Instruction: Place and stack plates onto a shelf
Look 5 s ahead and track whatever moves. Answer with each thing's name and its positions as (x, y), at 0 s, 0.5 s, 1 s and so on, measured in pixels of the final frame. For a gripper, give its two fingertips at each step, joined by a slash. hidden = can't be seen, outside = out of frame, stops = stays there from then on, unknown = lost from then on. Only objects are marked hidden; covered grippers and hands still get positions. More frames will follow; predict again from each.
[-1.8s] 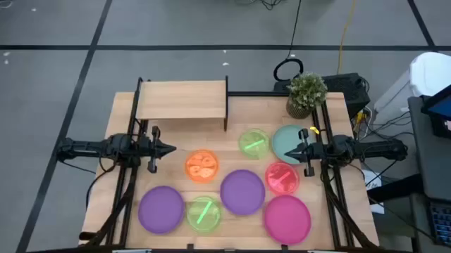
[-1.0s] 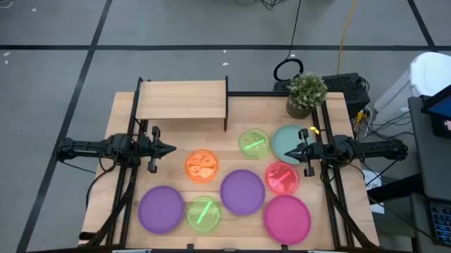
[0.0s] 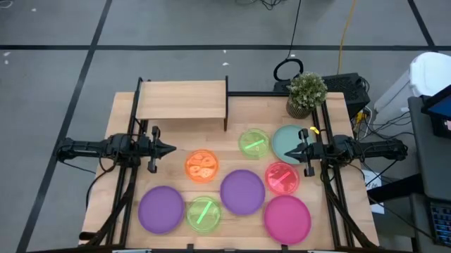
robot's right gripper: (284, 155)/(284, 155) (284, 155)/(284, 155) (284, 155)/(284, 155) (284, 155)/(284, 155) (284, 155)/(284, 155) (284, 155)/(284, 155) (284, 155)/(284, 155) (284, 155)/(284, 155) (284, 155)/(284, 154) (285, 153)/(285, 153) (289, 141)/(289, 141)

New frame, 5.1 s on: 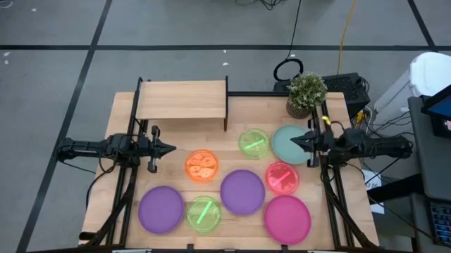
teal plate: (291, 144) (291, 144) (291, 144) (291, 144) (291, 144) (291, 144) (291, 144) (291, 144) (292, 144) (286, 142) (277, 139)
robot's left gripper: (176, 149)/(176, 149) (176, 149)/(176, 149) (176, 144)/(176, 144) (166, 130)/(166, 130) (178, 127)/(178, 127) (198, 147)/(198, 147) (204, 153)/(204, 153) stops
robot's right gripper: (291, 139)/(291, 139) (279, 134)/(279, 134) (278, 126)/(278, 126) (271, 136)/(271, 136) (268, 143)/(268, 143) (271, 145)/(271, 145) (274, 152)/(274, 152) (275, 157)/(276, 152) (276, 159)/(278, 153) (279, 156)/(280, 153) (277, 154)/(277, 153)

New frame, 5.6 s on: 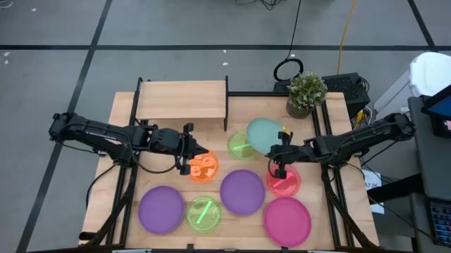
teal plate: (267, 136) (257, 152) (253, 165) (250, 174) (248, 177) (248, 174) (248, 169) (248, 164) (240, 145) (230, 125) (215, 105)
robot's left gripper: (208, 151)/(208, 151) (220, 153)/(219, 158) (232, 162)/(229, 173) (236, 175)/(231, 183) (232, 183)/(230, 185) (229, 186)/(229, 186) (231, 184)/(231, 184) (231, 182)/(231, 182) (226, 165)/(225, 165) (218, 148)/(218, 148) (211, 127)/(211, 127)
robot's right gripper: (265, 155)/(265, 155) (262, 173)/(262, 173) (263, 185)/(263, 185) (264, 193)/(264, 193) (263, 194)/(263, 194) (258, 192)/(257, 190) (254, 184)/(252, 175) (270, 170)/(268, 162) (277, 157)/(277, 149) stops

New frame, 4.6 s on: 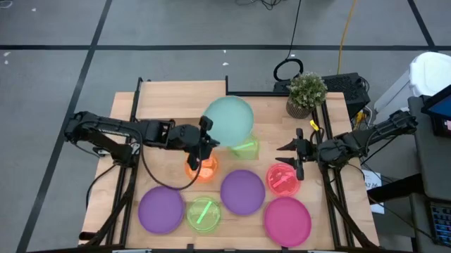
teal plate: (228, 121) (212, 100) (187, 94) (163, 89) (159, 91) stops
robot's left gripper: (218, 143)/(218, 143) (208, 123)/(208, 123) (192, 113)/(192, 113) (173, 106)/(173, 107) (170, 108)/(171, 108) (173, 107)/(174, 108) (172, 106)/(174, 110) (170, 103)/(176, 109) (173, 103)/(178, 110) (181, 118)/(185, 126) (188, 131)/(191, 140)
robot's right gripper: (276, 159)/(276, 151) (276, 160)/(276, 152) (276, 160)/(276, 152) (275, 159)/(275, 151) (275, 157)/(275, 149) (275, 156)/(275, 148) (275, 156)/(275, 148) (274, 156)/(275, 149) (262, 160)/(262, 152) (254, 158)/(254, 151) (254, 160)/(252, 153)

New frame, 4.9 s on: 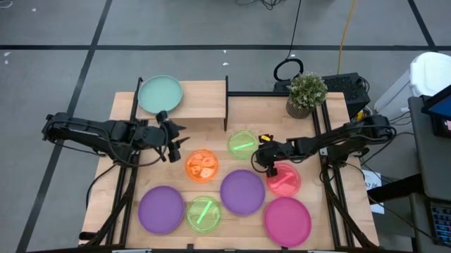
translucent green plate: (243, 145) (244, 145) (250, 142) (249, 143) (245, 138) (241, 136) (237, 133) (228, 122) (214, 104) (203, 100) (203, 100)
robot's left gripper: (186, 128)/(189, 137) (192, 136)/(194, 145) (192, 136)/(194, 145) (192, 136)/(194, 145) (192, 140)/(194, 149) (192, 143)/(193, 152) (191, 143)/(193, 152) (191, 143)/(193, 152) (192, 149)/(193, 159) (190, 156)/(191, 165) (190, 159)/(191, 168)
robot's right gripper: (254, 160)/(252, 153) (254, 157)/(253, 152) (255, 154)/(255, 154) (252, 154)/(252, 154) (248, 151)/(248, 151) (244, 151)/(244, 151) (241, 149)/(241, 149) (233, 139)/(233, 139) (219, 121)/(219, 121) (207, 116)/(207, 116) (207, 114)/(207, 114)

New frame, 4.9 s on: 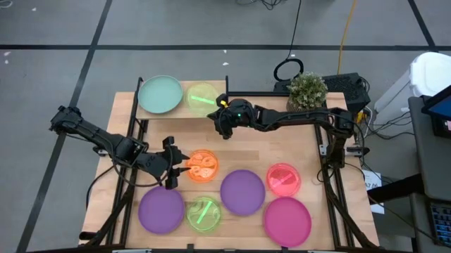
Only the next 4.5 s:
robot's left gripper: (190, 159)/(190, 168) (190, 159)/(191, 168) (189, 158)/(190, 168) (189, 158)/(190, 168) (189, 158)/(190, 168) (189, 159)/(190, 168) (185, 170)/(186, 179) (176, 205)/(175, 215) (168, 225)/(167, 235) (166, 230)/(165, 239)
robot's right gripper: (207, 115)/(207, 115) (207, 115)/(207, 115) (208, 113)/(208, 112) (208, 111)/(208, 105) (210, 109)/(211, 104) (220, 121)/(221, 114) (254, 151)/(255, 144) (264, 158)/(265, 151) stops

